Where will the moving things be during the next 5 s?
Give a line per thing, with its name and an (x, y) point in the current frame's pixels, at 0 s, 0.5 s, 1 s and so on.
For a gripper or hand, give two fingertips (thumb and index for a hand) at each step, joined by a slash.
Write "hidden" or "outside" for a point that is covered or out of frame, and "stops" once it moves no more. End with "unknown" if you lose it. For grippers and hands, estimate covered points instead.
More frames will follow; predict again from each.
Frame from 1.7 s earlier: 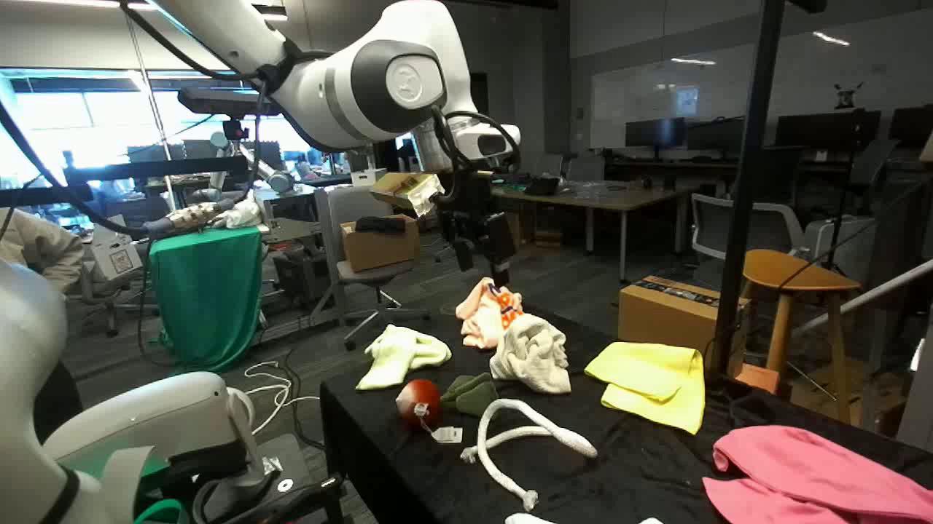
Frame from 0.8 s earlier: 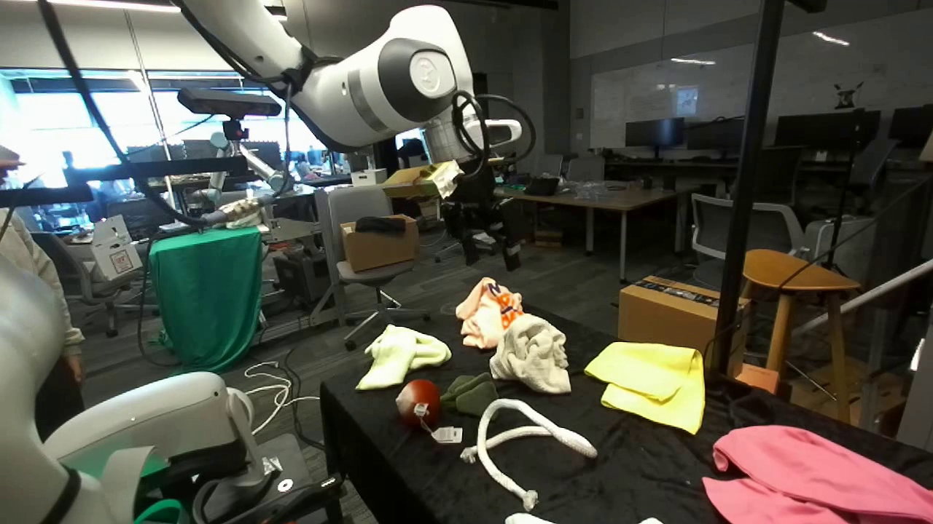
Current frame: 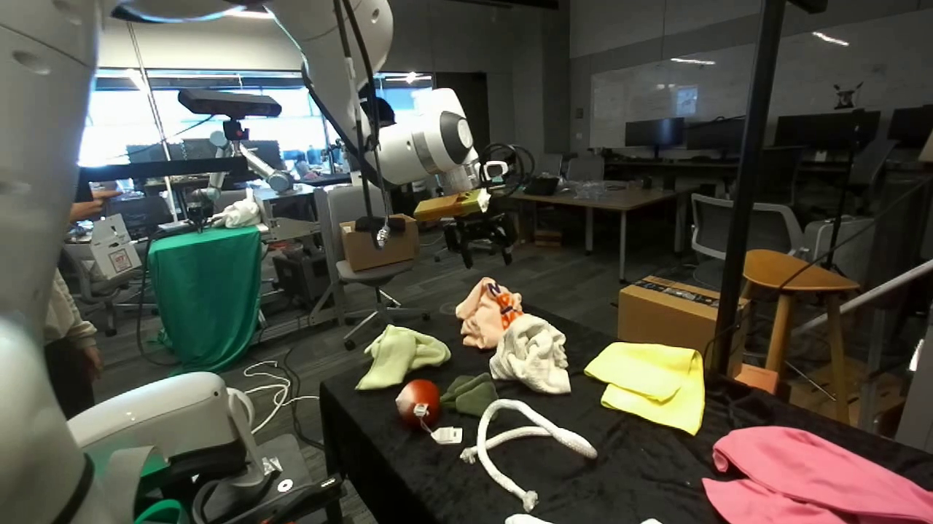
peach shirt with orange print: (488, 313) (488, 313) (488, 313) (488, 313) (488, 315) (486, 318) (484, 320) (484, 319) (486, 311) (496, 289) (525, 254)
gripper: (509, 261)/(473, 265) (505, 248)/(471, 254) (504, 266)/(471, 271) (507, 289)/(475, 292) (510, 301)/(479, 300) (519, 317)/(488, 314) (519, 318)/(490, 316) (508, 318)/(496, 317) (499, 306)/(496, 306) (506, 264)/(503, 264) (529, 210)/(525, 210)

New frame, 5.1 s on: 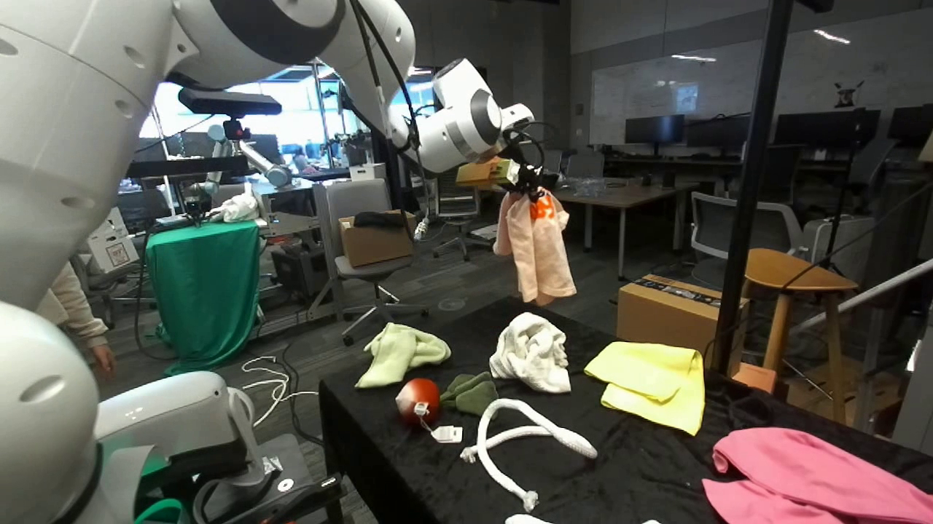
peach shirt with orange print: (535, 245) (564, 232) (539, 277) (516, 326) (498, 368) (490, 394) (487, 409) stops
person's hand: (103, 365)/(111, 374) (105, 374)/(111, 382) (97, 380)/(106, 389) (95, 381)/(103, 390) (94, 381)/(102, 390) (94, 381)/(103, 390) (94, 382)/(103, 391) (93, 382)/(102, 391) (88, 382)/(95, 391) (78, 384)/(83, 394) (74, 386)/(80, 397)
gripper: (537, 198)/(533, 199) (564, 177)/(560, 177) (544, 208)/(540, 208) (514, 262)/(510, 261) (512, 314)/(507, 312) (491, 364)/(486, 362) (474, 377)/(466, 374) (491, 376)/(460, 362) (526, 332)/(483, 323) (553, 313)/(513, 311) (560, 329)/(525, 325)

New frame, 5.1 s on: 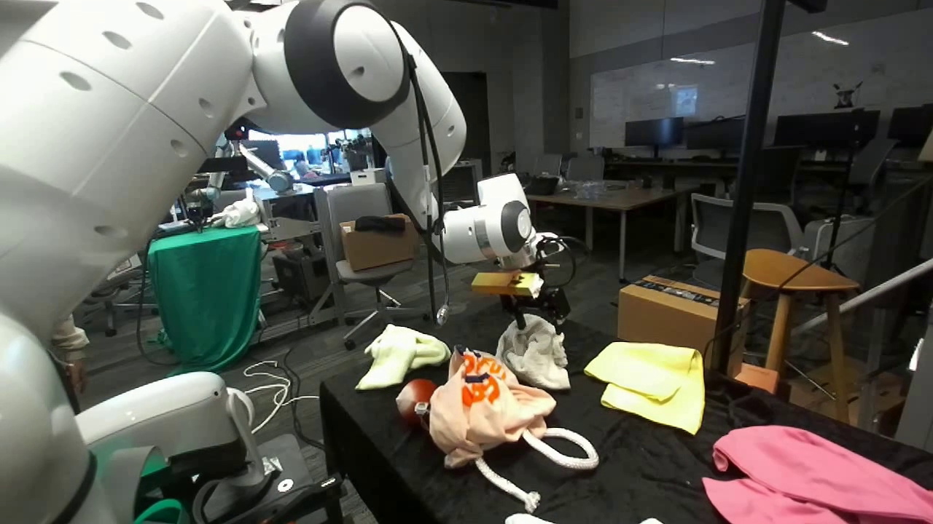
off-white towel: (532, 354) (532, 356) (530, 359) (528, 357) (527, 349) (527, 336) (523, 321) (515, 302) (508, 290) (498, 314) (485, 364)
gripper: (560, 331)/(525, 327) (554, 345)/(522, 337) (546, 354)/(514, 345) (534, 352)/(515, 347) (523, 345)/(518, 344) (530, 308)/(525, 307) (522, 277)/(517, 275) (511, 238)/(505, 237) (503, 207)/(497, 206) (498, 232)/(492, 230) (472, 324)/(467, 322)

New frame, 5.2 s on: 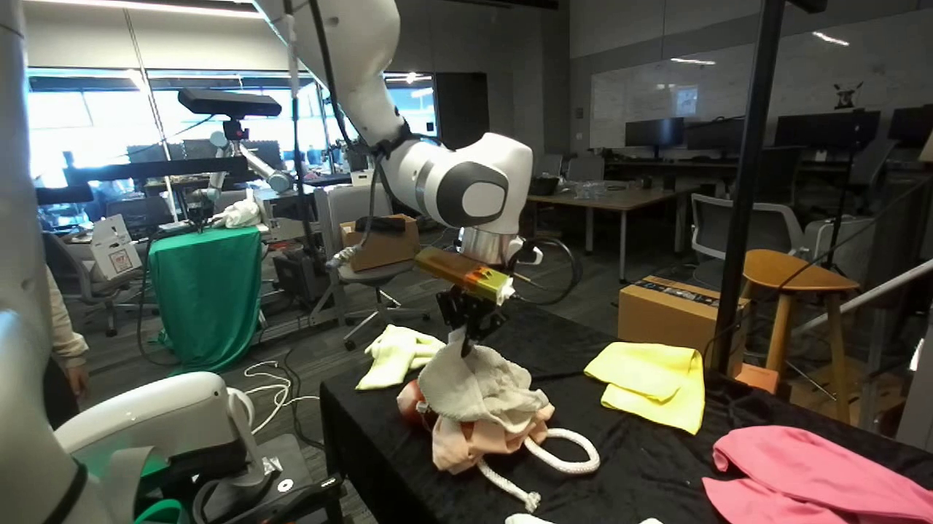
person's hand: (76, 390)/(82, 400) (80, 390)/(86, 399) (84, 389)/(90, 398) (90, 388)/(95, 397) (103, 384)/(104, 396) (116, 381)/(113, 395) (128, 371)/(124, 387) (136, 364)/(132, 380) stops
gripper: (465, 353)/(460, 351) (482, 374)/(476, 371) (495, 367)/(481, 360) (513, 345)/(477, 330) (545, 307)/(508, 292) (612, 305)/(574, 292) (651, 316)/(615, 302) (647, 333)/(619, 315) (665, 353)/(645, 331) (677, 372)/(661, 347) (678, 370)/(664, 345)

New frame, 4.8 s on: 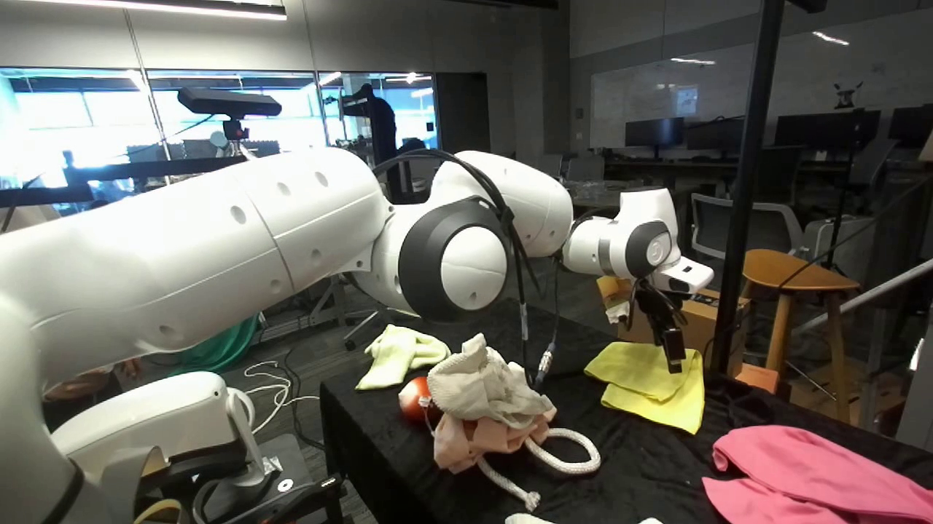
yellow cloth: (652, 383) (652, 383) (652, 383) (652, 384) (653, 386) (657, 378) (657, 340) (648, 301) (635, 281) (628, 271) (627, 272)
person's hand: (137, 364)/(131, 378) outside outside outside outside outside (153, 368)/(149, 382) (150, 372)/(145, 385) (142, 379)/(135, 393) (122, 387)/(111, 402) (90, 397)/(71, 411)
gripper: (678, 372)/(663, 346) (676, 371)/(663, 346) (675, 382)/(663, 356) (676, 383)/(667, 363) (673, 376)/(671, 371) (673, 362)/(671, 359) (665, 303)/(661, 301) (652, 260)/(648, 259) (643, 240)/(638, 238) (632, 223)/(627, 222) (634, 225)/(629, 224)

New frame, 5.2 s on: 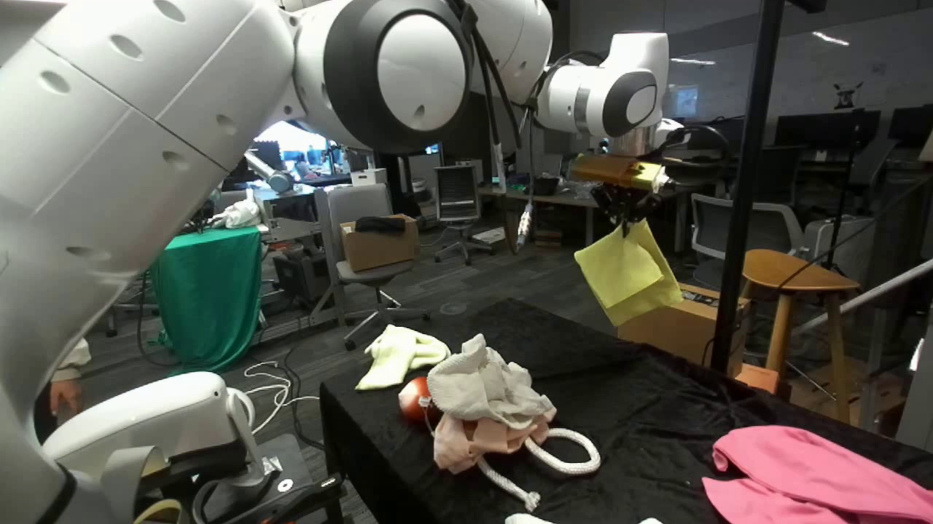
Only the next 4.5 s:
off-white towel: (485, 386) (485, 386) (485, 386) (481, 390) (476, 394) (475, 392) (472, 391) (468, 392) stops
yellow cloth: (627, 272) (599, 295) (571, 317) (540, 340) (509, 362) (510, 380) (507, 380) (502, 378) stops
person's hand: (77, 400)/(55, 415) (64, 406)/(50, 424) (51, 412)/(44, 432) outside outside outside outside outside outside outside
gripper: (627, 235)/(623, 234) (598, 262)/(594, 260) (574, 283)/(570, 280) (538, 307)/(534, 305) (495, 336)/(492, 333) (496, 375)/(493, 374) (504, 378)/(498, 376) (503, 382)/(473, 372) (520, 359)/(476, 350) (526, 336)/(480, 329)

